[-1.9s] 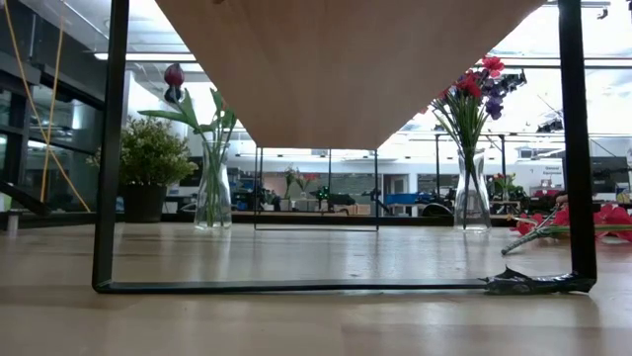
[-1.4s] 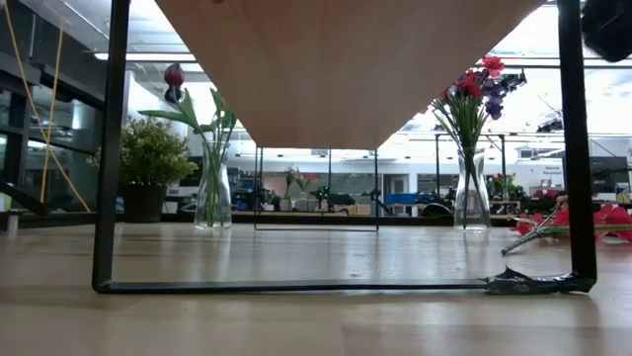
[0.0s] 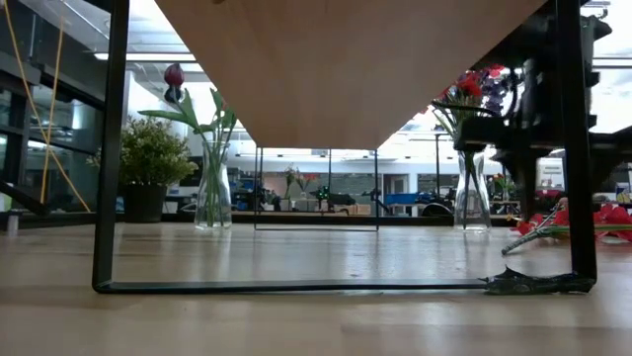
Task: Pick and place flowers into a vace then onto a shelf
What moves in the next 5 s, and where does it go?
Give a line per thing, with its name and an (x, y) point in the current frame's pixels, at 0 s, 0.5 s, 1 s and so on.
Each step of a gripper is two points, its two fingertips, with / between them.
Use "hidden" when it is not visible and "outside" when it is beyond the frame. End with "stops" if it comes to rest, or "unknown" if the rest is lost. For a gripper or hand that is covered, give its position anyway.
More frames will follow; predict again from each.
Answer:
red flower bunch: (581, 223) (581, 223) (582, 223) (584, 223) (579, 222) (560, 217) (541, 211) (533, 174) (520, 127) hidden hidden
robot's right gripper: (531, 215)/(568, 218) (518, 217)/(552, 220) (531, 245)/(567, 246) (531, 248)/(567, 248) (532, 248)/(567, 249) (541, 248)/(560, 249) (567, 217)/(570, 217) (621, 92)/(623, 92) (555, 44)/(555, 44) outside outside

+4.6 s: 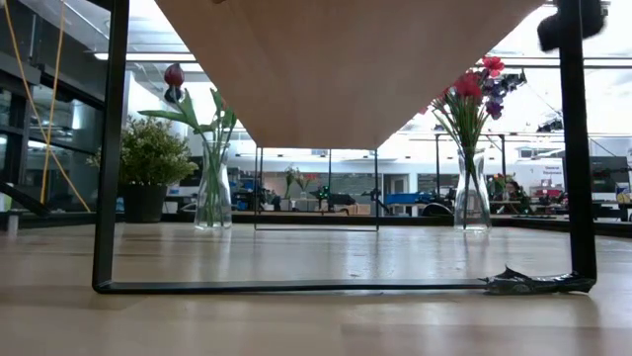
red flower bunch: hidden hidden hidden (518, 10) (519, 14) (518, 20) (516, 26) (512, 34) (504, 44) (496, 57) (490, 66)
robot's right gripper: outside outside outside outside (510, 19)/(510, 19) (503, 22)/(503, 22) (504, 61)/(504, 61) (504, 71)/(504, 71) (493, 82)/(493, 82) (489, 90)/(489, 90) (482, 97)/(483, 97)

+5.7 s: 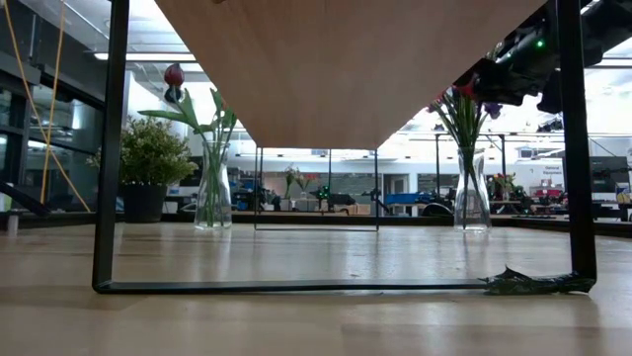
red flower bunch: (486, 69) (485, 72) (483, 74) (481, 87) (482, 100) (484, 103) (485, 104) (488, 104) (491, 104) (494, 100) (492, 98)
robot's right gripper: (475, 98)/(480, 100) (464, 93)/(477, 98) (461, 74)/(475, 81) (454, 79)/(468, 88) (450, 89)/(464, 97) (459, 83)/(472, 93) (470, 80)/(482, 91) (476, 70)/(486, 83) (488, 54)/(496, 70) (506, 1)/(510, 23) outside

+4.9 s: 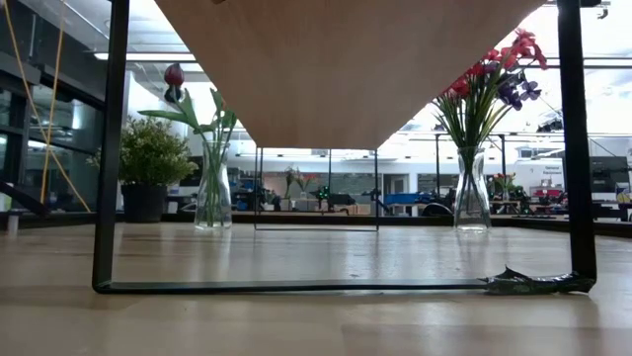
robot's left gripper: (140, 14)/(142, 7) (146, 2)/outside outside (156, 27)/(157, 21) (132, 64)/(134, 59) (149, 146)/(156, 142) (157, 150)/(164, 146) (160, 153)/(177, 142) (165, 164)/(195, 155) (174, 153)/(201, 146) (190, 148)/(216, 140)

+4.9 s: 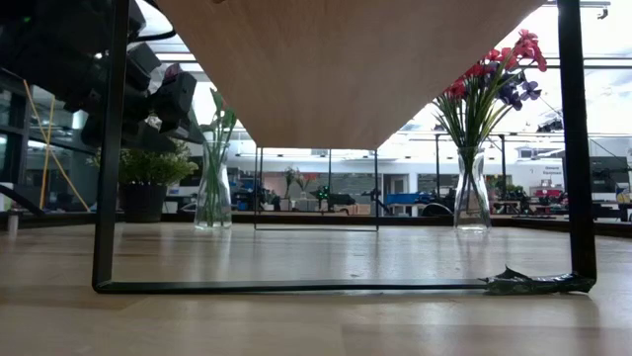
robot's left gripper: (190, 148)/(216, 140) (186, 152)/(212, 145) (179, 151)/(204, 147) (189, 154)/(214, 153) (213, 157)/(235, 155) (220, 164)/(240, 162) (233, 175)/(252, 173) (229, 175)/(249, 174) stops

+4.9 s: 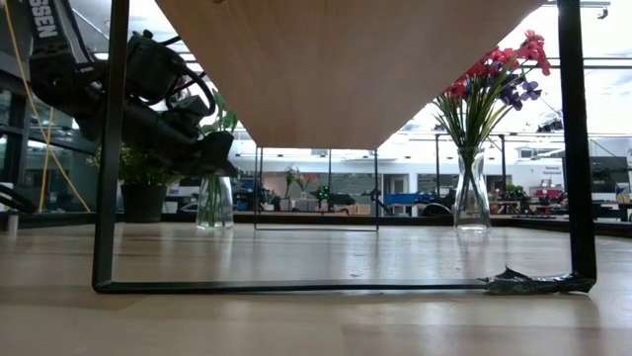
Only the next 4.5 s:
glass vase with tulips: (214, 176) (212, 175) (215, 140) (220, 80) hidden hidden hidden hidden hidden hidden
robot's left gripper: (228, 174)/(248, 173) (230, 172)/(244, 171) (233, 143)/(247, 140) (229, 88)/(243, 84) (247, 36)/(258, 24) (270, 15)/outside (298, 27)/(309, 8) (326, 35)/(339, 24) (331, 54)/(344, 47) (327, 61)/(342, 55)

